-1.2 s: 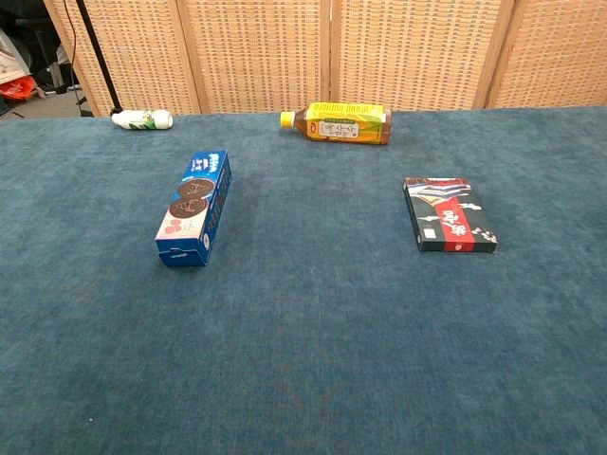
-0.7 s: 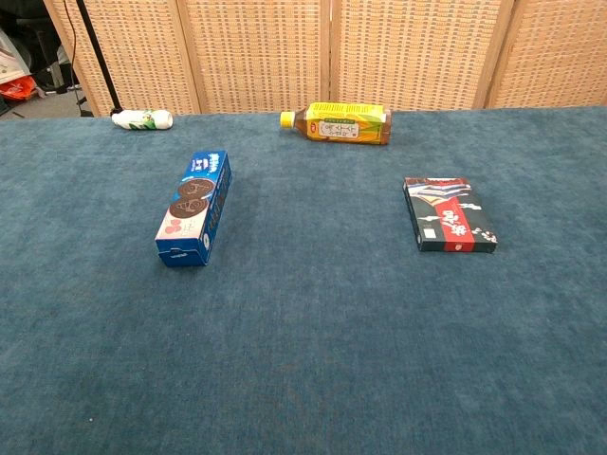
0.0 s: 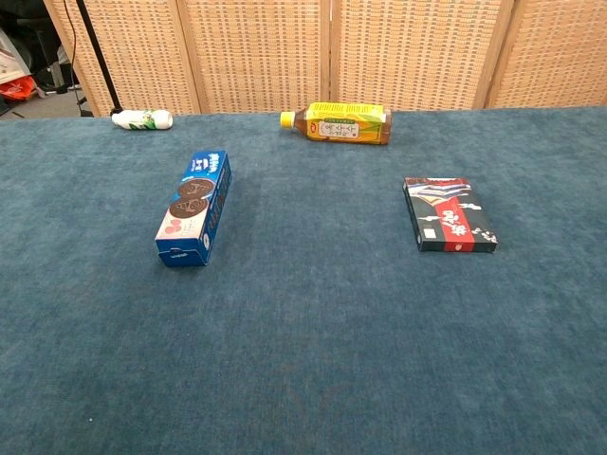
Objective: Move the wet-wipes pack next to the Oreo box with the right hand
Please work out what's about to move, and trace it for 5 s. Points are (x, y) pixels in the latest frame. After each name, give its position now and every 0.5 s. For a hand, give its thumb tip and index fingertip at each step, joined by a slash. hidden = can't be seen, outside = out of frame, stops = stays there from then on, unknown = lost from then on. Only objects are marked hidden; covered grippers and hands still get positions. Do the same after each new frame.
light blue wet-wipes pack: hidden hidden hidden (605, 282) (600, 299) (557, 322) (492, 331) (437, 342) (387, 348) (367, 346) (367, 346)
five-fingered robot hand: outside outside outside outside outside (603, 246)/(550, 240) (577, 245)/(474, 240) (512, 249)/(416, 248) (448, 237)/(356, 238) (435, 250)/(330, 194) (473, 319)/(334, 199)

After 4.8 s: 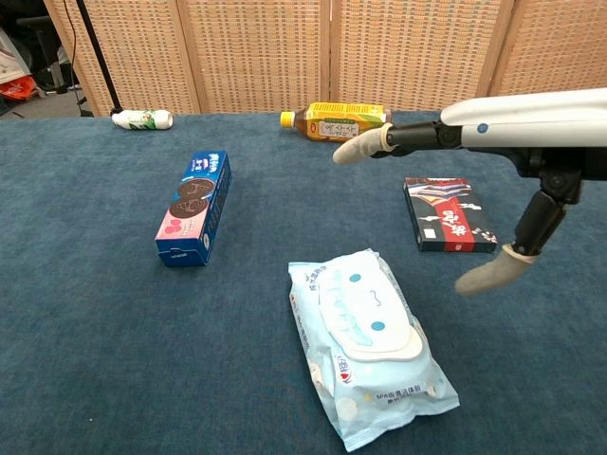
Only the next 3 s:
light blue wet-wipes pack: (367, 346) (367, 346) (366, 345) (358, 332) (332, 288) (307, 246) (293, 216)
five-fingered robot hand: (458, 287)/(335, 157) (480, 363)/(324, 260) (436, 406)/(284, 333) (392, 373)/(258, 288) (365, 316)/(263, 219) (335, 264)/(264, 165) (325, 216)/(275, 119)

